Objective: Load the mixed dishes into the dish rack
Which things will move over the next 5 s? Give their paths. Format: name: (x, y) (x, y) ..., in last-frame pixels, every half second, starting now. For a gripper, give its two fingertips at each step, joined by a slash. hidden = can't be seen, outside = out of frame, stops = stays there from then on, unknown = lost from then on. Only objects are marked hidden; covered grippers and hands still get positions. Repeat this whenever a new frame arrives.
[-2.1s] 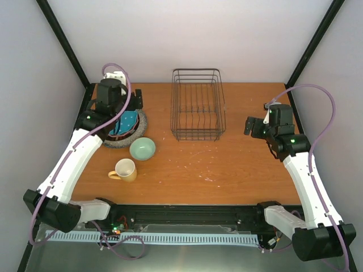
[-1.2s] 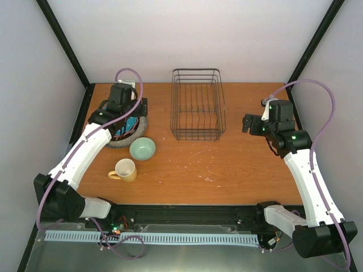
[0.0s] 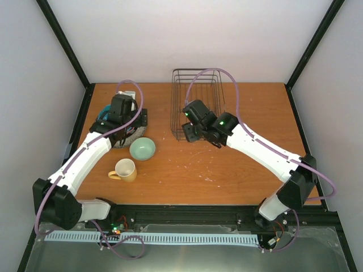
wire dish rack: (197, 105) (197, 105) (197, 105) (197, 107) (198, 116) (199, 124) stops
robot's left gripper: (122, 111)/(144, 113) (121, 118)/(143, 119) (121, 122)/(143, 123) (122, 124)/(144, 125) (121, 124)/(143, 126) (121, 124)/(142, 125) (108, 128)/(130, 125) (99, 132)/(121, 127) (105, 136)/(122, 132) (101, 136)/(120, 132) (102, 136)/(121, 132)
robot's right gripper: (186, 130)/(199, 125) (190, 124)/(199, 121) (196, 121)/(200, 120) (196, 131)/(199, 130) (199, 146)/(201, 146) (197, 154)/(198, 154) (195, 140)/(203, 138) (171, 132)/(179, 127) (152, 147)/(158, 141) (148, 152)/(156, 145) (149, 155)/(157, 147)

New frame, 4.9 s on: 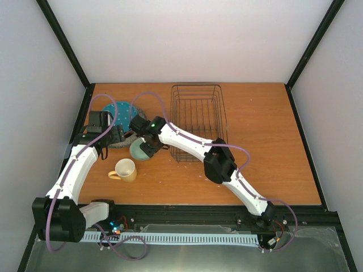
pale green bowl: (142, 148) (142, 150) (141, 154) (150, 138) (163, 114) (166, 113) (166, 110) (166, 108) (165, 109) (165, 108) (165, 105)
robot's left gripper: (102, 136)/(121, 132) (102, 135)/(121, 132) (102, 136)/(122, 132) (107, 127)/(127, 123) (129, 107)/(144, 111) (144, 112)/(149, 118) (154, 113)/(153, 123) (156, 113)/(152, 124) (158, 109)/(153, 118) (158, 109)/(153, 116) (152, 111)/(148, 129)
robot's right gripper: (149, 154)/(157, 146) (152, 151)/(157, 147) (149, 147)/(150, 146) (157, 136)/(158, 135) (171, 111)/(171, 111) (173, 112)/(173, 113) (172, 108)/(172, 109) (172, 106)/(172, 107) stops

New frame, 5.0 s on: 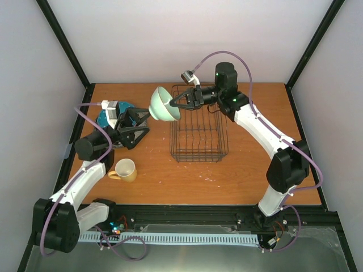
pale green bowl: (164, 105) (164, 105) (164, 105) (163, 103) (165, 102) (175, 96) (191, 85) (203, 80) (199, 104) (198, 108) (199, 107)
robot's left gripper: (152, 111)/(149, 128) (154, 109)/(153, 124) (156, 105)/(155, 118) (156, 106)/(154, 114) (158, 106)/(156, 113) (162, 103)/(161, 109) (171, 80)/(175, 84) (193, 81)/(202, 87) (190, 98)/(197, 107) (192, 101)/(198, 110) (193, 99)/(200, 108)
robot's right gripper: (171, 104)/(170, 105) (171, 105)/(171, 105) (169, 105)/(169, 105) (168, 104)/(168, 105) (169, 106)/(169, 106) (174, 105)/(175, 107) (203, 98)/(206, 99) (235, 107)/(240, 108) (239, 109)/(244, 110) (236, 110)/(241, 111) (233, 112)/(238, 113)

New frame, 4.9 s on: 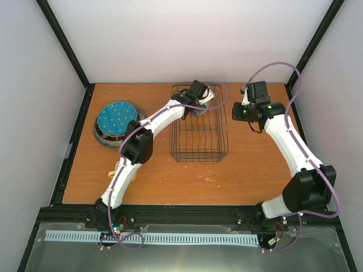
pale green bowl: (199, 107) (198, 109) (192, 110) (190, 110) (190, 110) (190, 110) (190, 110) (190, 110) (190, 110) hidden (190, 110)
yellow mug: (125, 171) (125, 171) (125, 171) (125, 171) (125, 171) (125, 171) (125, 171) (125, 171) (131, 166) (171, 116) (194, 113)
robot's left gripper: (193, 99)/(199, 108) (193, 98)/(201, 109) (189, 98)/(200, 113) (127, 53)/(154, 58) (68, 97)/(95, 89) (67, 113)/(93, 103) (67, 117)/(93, 107) (66, 120)/(93, 109) (71, 121)/(97, 112) (110, 106)/(127, 102) (150, 107)/(150, 100)
robot's right gripper: (233, 112)/(238, 113) (232, 113)/(237, 113) (232, 113)/(237, 113) (201, 107)/(205, 106) (145, 172)/(150, 168) (133, 172)/(140, 167) (127, 166)/(136, 162) (130, 170)/(137, 167) (133, 168)/(134, 168) (190, 102)/(191, 101) (206, 109)/(207, 108)

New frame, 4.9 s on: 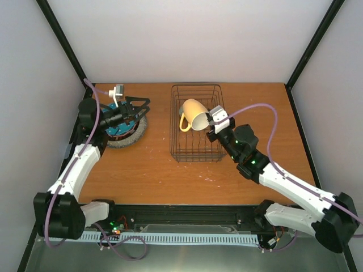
yellow mug: (195, 115) (190, 102) (188, 96) (187, 96) (188, 96) (192, 85) (202, 79) (210, 104) (210, 102) (211, 100) (213, 103)
robot's left gripper: (149, 108)/(149, 101) (162, 109)/(160, 101) (174, 107)/(170, 100) (176, 105)/(173, 101) (180, 104)/(179, 103) (183, 94)/(183, 93) (197, 88)/(198, 88) (199, 110)/(201, 111) (210, 110)/(212, 110) (206, 107)/(208, 107) (211, 111)/(213, 111)
robot's right gripper: (206, 110)/(207, 109) (201, 95)/(202, 95) (200, 93)/(201, 92) (198, 93)/(199, 92) (199, 93)/(200, 92) (207, 93)/(226, 87) (244, 102)/(266, 102) (243, 106)/(265, 105) (246, 107)/(268, 107) (251, 110)/(273, 110) (249, 113)/(271, 111)

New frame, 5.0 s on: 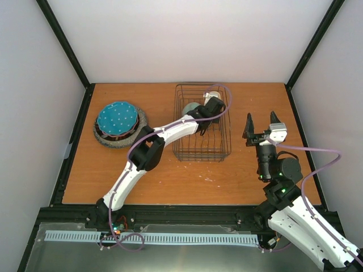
robot's left gripper: (210, 111)/(212, 111) (211, 110)/(213, 110) (210, 111)/(213, 112) (204, 113)/(216, 115) (199, 101)/(219, 104) (139, 78)/(148, 74) (91, 118)/(95, 113) (101, 128)/(104, 123) (97, 126)/(101, 121) (95, 129)/(100, 124) (96, 125)/(101, 121)
robot's right gripper: (249, 113)/(271, 111) (247, 113)/(269, 111) (245, 113)/(267, 111) (244, 113)/(266, 111) (244, 114)/(266, 112) (241, 107)/(260, 103) (206, 115)/(219, 109) (195, 122)/(206, 115) (192, 122)/(202, 115) (189, 120)/(199, 114) (188, 120)/(198, 114)

